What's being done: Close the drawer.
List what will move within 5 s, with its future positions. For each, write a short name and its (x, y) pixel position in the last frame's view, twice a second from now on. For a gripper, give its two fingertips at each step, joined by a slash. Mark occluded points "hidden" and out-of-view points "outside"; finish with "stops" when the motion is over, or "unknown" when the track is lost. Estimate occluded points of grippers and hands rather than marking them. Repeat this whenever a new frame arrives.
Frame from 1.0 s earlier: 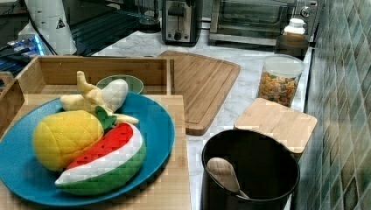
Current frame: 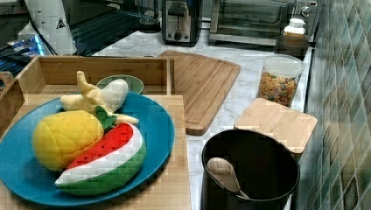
wooden drawer: (96, 85) (96, 85) (96, 85) (96, 85) (96, 85) (96, 85) (96, 85) (96, 85) (95, 86) (95, 87) (92, 93)
green bowl: (120, 88) (120, 88) (120, 88) (120, 88) (120, 88) (120, 88) (120, 88) (120, 88) (119, 89) (119, 90) (117, 96)
robot gripper: outside outside (160, 24)/(164, 23) (142, 27)/(146, 27) (135, 37)/(139, 36) (130, 45)/(134, 45) (126, 53)/(130, 53) (121, 60)/(125, 60) (112, 64)/(117, 63) (104, 67)/(108, 66) (101, 73)/(105, 72)

